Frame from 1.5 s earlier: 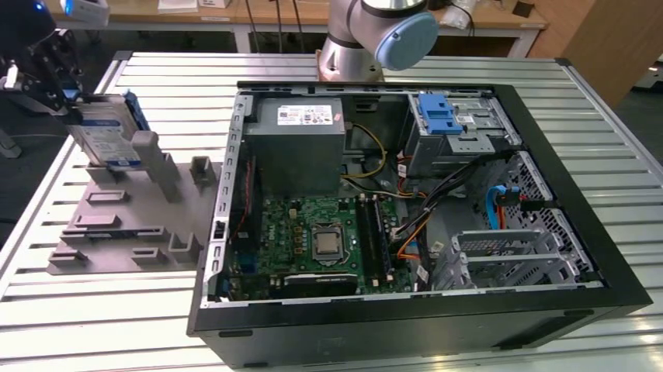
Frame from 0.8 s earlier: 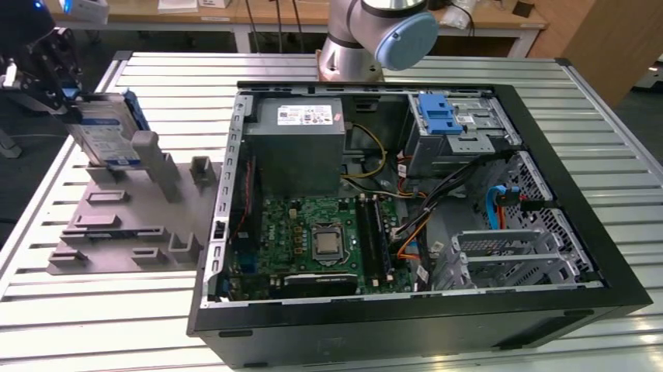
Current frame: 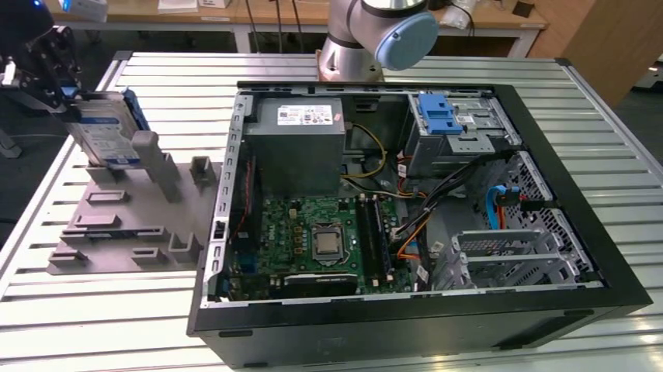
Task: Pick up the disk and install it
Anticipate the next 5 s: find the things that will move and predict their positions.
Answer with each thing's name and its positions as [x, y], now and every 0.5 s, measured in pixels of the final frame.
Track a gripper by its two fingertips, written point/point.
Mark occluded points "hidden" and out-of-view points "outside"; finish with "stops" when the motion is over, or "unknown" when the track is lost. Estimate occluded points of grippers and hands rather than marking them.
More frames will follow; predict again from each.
hard disk in blue caddy: [110, 131] [109, 131] [109, 130] [109, 129] [108, 127] [106, 125] [105, 123] [104, 121] stops
gripper: [74, 110]/[66, 123] [73, 109]/[65, 122] [73, 108]/[65, 121] [72, 108]/[64, 120] [71, 106]/[63, 119] [69, 102]/[61, 115] [68, 101]/[60, 113] [67, 99]/[58, 112] stops

